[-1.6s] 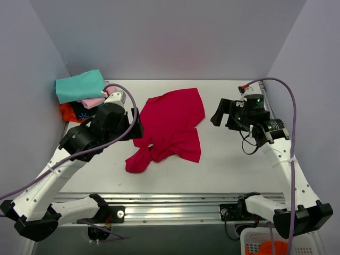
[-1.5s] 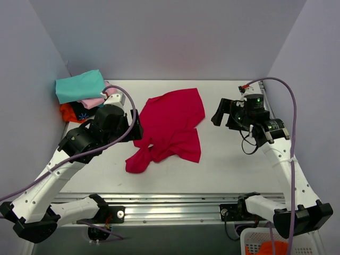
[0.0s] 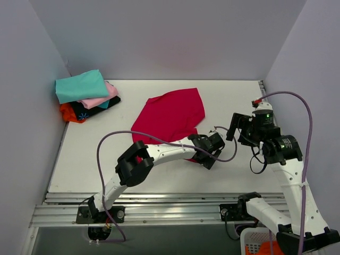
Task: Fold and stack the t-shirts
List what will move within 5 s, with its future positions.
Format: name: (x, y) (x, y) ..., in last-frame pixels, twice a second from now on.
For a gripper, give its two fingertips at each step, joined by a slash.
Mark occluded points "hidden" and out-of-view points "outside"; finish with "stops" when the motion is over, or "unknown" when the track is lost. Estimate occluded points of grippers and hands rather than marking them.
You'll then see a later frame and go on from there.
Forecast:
red t-shirt: (168, 129) (167, 129) (166, 128) (164, 130) (158, 139) stops
robot's left gripper: (192, 155)/(206, 164) (189, 151)/(203, 158) (190, 153)/(190, 153) (161, 160)/(161, 160) (127, 175)/(127, 175) (128, 175)/(128, 175) (126, 176)/(126, 176) (125, 179)/(125, 179) stops
robot's right gripper: (227, 133)/(248, 137) (226, 134)/(246, 138) (226, 131)/(246, 135) (206, 108)/(223, 114) (190, 106)/(205, 111) (175, 105)/(190, 109) (185, 102)/(200, 106) (184, 105)/(198, 110) (191, 97)/(205, 102) (186, 95)/(199, 101) (185, 92)/(198, 98)

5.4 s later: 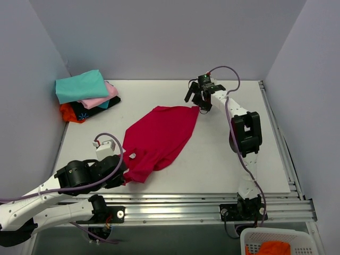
red t-shirt: (158, 140) (158, 140) (158, 140) (160, 140) (162, 139) stops
robot's left gripper: (124, 178)/(124, 178) (124, 178)/(124, 178) (124, 178)/(124, 178) (124, 178)/(124, 178) (124, 178)/(124, 178) (124, 178)/(124, 178) (124, 176)/(125, 176) (131, 163)/(131, 163) (127, 162)/(127, 162) (125, 162)/(125, 162) (121, 163)/(121, 163)
robot's right gripper: (186, 101)/(199, 107) (183, 94)/(195, 100) (180, 105)/(192, 110) (182, 105)/(194, 111) (199, 107)/(203, 109) (203, 110)/(203, 110) (203, 110)/(203, 110) (201, 104)/(210, 108) (199, 101)/(207, 105) (201, 104)/(204, 106) (204, 106)/(204, 106)

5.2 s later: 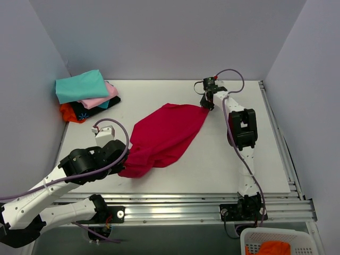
red t-shirt: (163, 137) (164, 135) (173, 131) (185, 130) (195, 131) (187, 145) (187, 140) (187, 134) stops
robot's left gripper: (120, 164)/(120, 163) (124, 155)/(124, 155) (124, 135)/(124, 135) (107, 102)/(108, 102) (116, 62)/(116, 62) (143, 91)/(143, 91) (141, 92)/(141, 92) (131, 86)/(143, 80) (126, 81)/(140, 74) (138, 132)/(154, 127) (147, 95)/(158, 89)
robot's right gripper: (204, 107)/(204, 107) (211, 106)/(211, 106) (240, 84)/(240, 84) (275, 74)/(275, 74) (281, 53)/(281, 53) (236, 98)/(236, 98) (238, 97)/(238, 97) (243, 91)/(256, 99) (257, 84)/(270, 96) (239, 104)/(254, 114) (215, 89)/(231, 96)

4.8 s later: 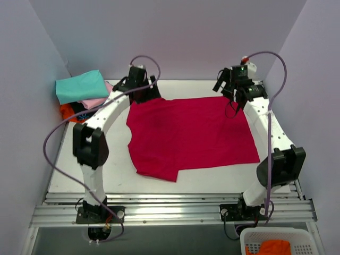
robot's left gripper: (146, 101)/(160, 96) (150, 96)/(158, 89) (151, 96)/(159, 89) (145, 100)/(153, 94) (151, 102)/(159, 96) (152, 104)/(159, 98) (152, 103)/(159, 98) (151, 101)/(156, 96) (152, 99)/(156, 95) (154, 95)/(154, 94) (154, 76)/(155, 72)
robot's right gripper: (218, 88)/(233, 96) (220, 95)/(235, 101) (225, 96)/(240, 102) (226, 100)/(241, 106) (227, 103)/(243, 108) (230, 103)/(245, 109) (230, 104)/(246, 110) (231, 103)/(247, 109) (233, 102)/(249, 108) (234, 103)/(250, 108) (236, 105)/(251, 110)

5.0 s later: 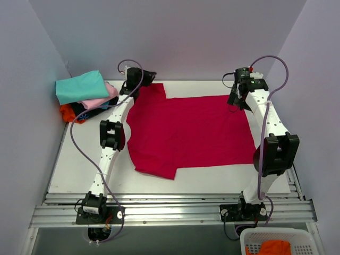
red t-shirt: (186, 131) (186, 130) (186, 130) (186, 130) (186, 130) (186, 130) (187, 129) (191, 125) stops
robot's left gripper: (154, 76)/(155, 72) (158, 82)/(158, 71) (120, 53)/(131, 43) (127, 149)/(141, 145) (131, 179)/(146, 173) (139, 178)/(152, 172) (146, 171)/(148, 170) (152, 136)/(157, 134) (147, 136)/(163, 130) (151, 145)/(167, 138) (156, 144)/(169, 132)
robot's right gripper: (236, 105)/(251, 110) (241, 104)/(257, 110) (232, 113)/(249, 119) (236, 130)/(253, 139) (236, 132)/(254, 140) (237, 131)/(255, 139) (237, 131)/(256, 139) (237, 130)/(255, 137) (235, 127)/(253, 135) (236, 128)/(254, 136) (237, 132)/(256, 139)

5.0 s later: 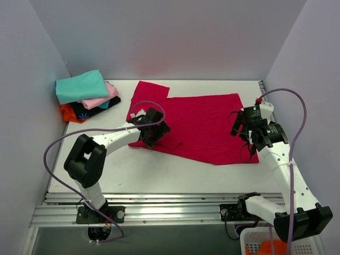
red t-shirt: (191, 124) (191, 124) (191, 124) (191, 124) (191, 124) (189, 127) (184, 131) (180, 141) stops
robot's left gripper: (156, 144)/(169, 132) (159, 143)/(171, 131) (163, 137)/(175, 126) (169, 132)/(169, 131) (168, 133)/(168, 133) (164, 146)/(164, 146) (152, 172)/(152, 172) (132, 195)/(152, 186) (128, 185)/(143, 180) (125, 187)/(132, 184) (130, 180)/(136, 177)

